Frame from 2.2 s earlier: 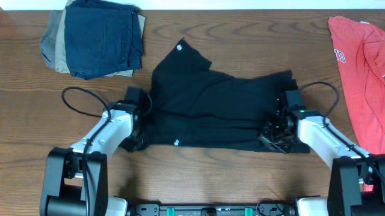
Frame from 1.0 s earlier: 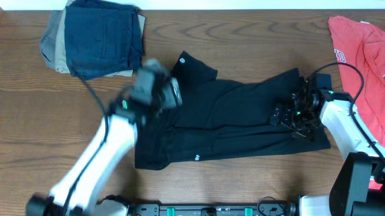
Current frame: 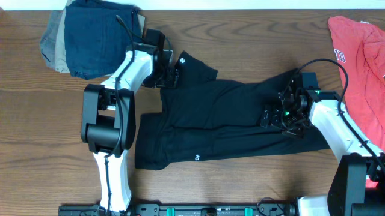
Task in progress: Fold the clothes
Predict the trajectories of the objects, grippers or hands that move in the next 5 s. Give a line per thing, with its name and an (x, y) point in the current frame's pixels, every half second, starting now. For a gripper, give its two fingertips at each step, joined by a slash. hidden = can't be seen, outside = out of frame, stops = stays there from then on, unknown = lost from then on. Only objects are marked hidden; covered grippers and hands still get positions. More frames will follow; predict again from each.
black t-shirt: (226, 119) (226, 119) (226, 119) (226, 119) (226, 119) (226, 120) (226, 121) (227, 127) (227, 133) (227, 138) (225, 141)
robot's left gripper: (159, 82)/(175, 85) (168, 83)/(168, 84) (167, 83)/(167, 83) (167, 83)/(167, 83) (165, 81)/(168, 82) (166, 81)/(167, 81) (162, 82)/(162, 82) (153, 96)/(154, 96) (151, 118)/(151, 118) (154, 146)/(155, 146) (148, 151)/(152, 152)
robot's right gripper: (258, 124)/(282, 132) (266, 107)/(294, 116) (305, 59)/(335, 68) (294, 65)/(320, 72) (281, 73)/(302, 77) (288, 75)/(298, 77) (299, 82)/(299, 82) (309, 86)/(309, 86) (315, 99)/(315, 99) (324, 108)/(324, 108) (320, 109)/(333, 115)

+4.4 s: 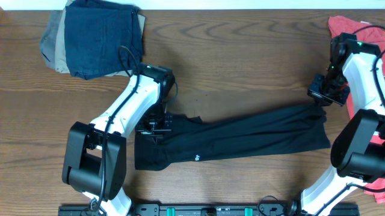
black t-shirt: (227, 138) (226, 140) (224, 142) (224, 143) (222, 144) (212, 145) (181, 148) (174, 149) stops
robot's left gripper: (155, 143)/(156, 143) (150, 152)/(152, 152) (149, 151)/(150, 151) (177, 140)/(178, 140) (177, 154)/(177, 154) (154, 154)/(154, 154) (116, 160)/(117, 160) (92, 157)/(116, 140) stops
robot's right gripper: (320, 106)/(320, 106) (323, 110)/(329, 112) (310, 105)/(328, 114) (290, 112)/(290, 112) (273, 132)/(273, 132) (269, 137)/(269, 137) (271, 119)/(274, 119) (269, 112)/(295, 121) (255, 129)/(277, 137) (248, 133)/(268, 140) (259, 139)/(259, 139)

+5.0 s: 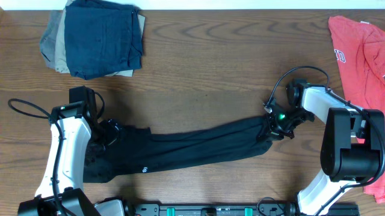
black t-shirt: (172, 149) (185, 145) (199, 141) (184, 145) (180, 145) (180, 145) (180, 145) (180, 145) (179, 145) stops
robot's right gripper: (259, 139)/(259, 139) (279, 133)/(279, 133) (285, 122)/(285, 122) (254, 124)/(254, 124) (223, 134)/(224, 134) (210, 140)/(224, 139) (229, 128)/(230, 128) (205, 138)/(207, 138) (200, 131)/(200, 131) (207, 123)/(225, 121) (229, 130)/(231, 130)

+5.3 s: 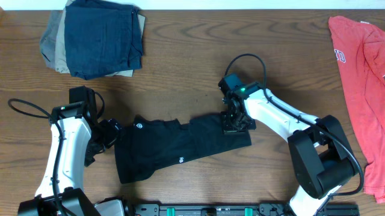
black t-shirt: (177, 143) (179, 143) (179, 142) (179, 142) (198, 137) (222, 131) (229, 130) (229, 130) (230, 130) (227, 130) (210, 130)
robot's left gripper: (93, 157)/(118, 139) (93, 157)/(118, 139) (93, 157)/(118, 139) (93, 157)/(118, 139) (93, 157)/(118, 139) (112, 149)/(137, 134) (141, 139)/(165, 133) (155, 135)/(177, 129) (173, 137)/(190, 131) (178, 139)/(179, 138) (151, 143)/(151, 143)
robot's right gripper: (232, 131)/(232, 131) (246, 114)/(275, 117) (233, 123)/(257, 123) (239, 127)/(243, 127) (257, 126)/(257, 126) (281, 116)/(302, 124) (282, 117)/(310, 127) (308, 112)/(333, 131) stops

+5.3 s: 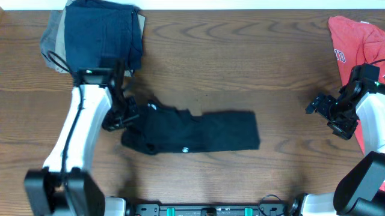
black t-shirt: (189, 130) (192, 129) (196, 128) (202, 128) (207, 128) (208, 128) (212, 127) (217, 125) (219, 126) stops
robot's left gripper: (126, 123)/(126, 123) (152, 110)/(153, 109) (198, 112)/(199, 112) (218, 118)/(219, 118) (210, 122)/(211, 122) (198, 111)/(198, 111) (201, 104)/(202, 105) (226, 111)/(227, 111) (245, 125)/(248, 125) (239, 129)/(246, 132) (214, 104)/(225, 107)

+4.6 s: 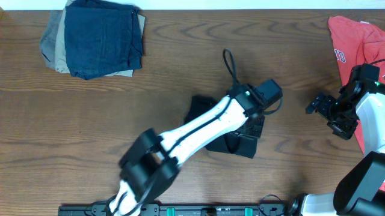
black t-shirt: (222, 127) (222, 127) (222, 127) (221, 127) (221, 127) (222, 127) (224, 126) (226, 125) (231, 127) (234, 129) (234, 129)
robot's left gripper: (242, 127)/(251, 130) (197, 99)/(208, 100) (199, 113)/(208, 113) (233, 133)/(242, 135) (232, 133)/(242, 135) (240, 133)/(241, 133) (249, 117)/(250, 118) (251, 118)/(252, 119) (263, 129)/(264, 129) (262, 139)/(264, 139) (258, 140)/(266, 143)

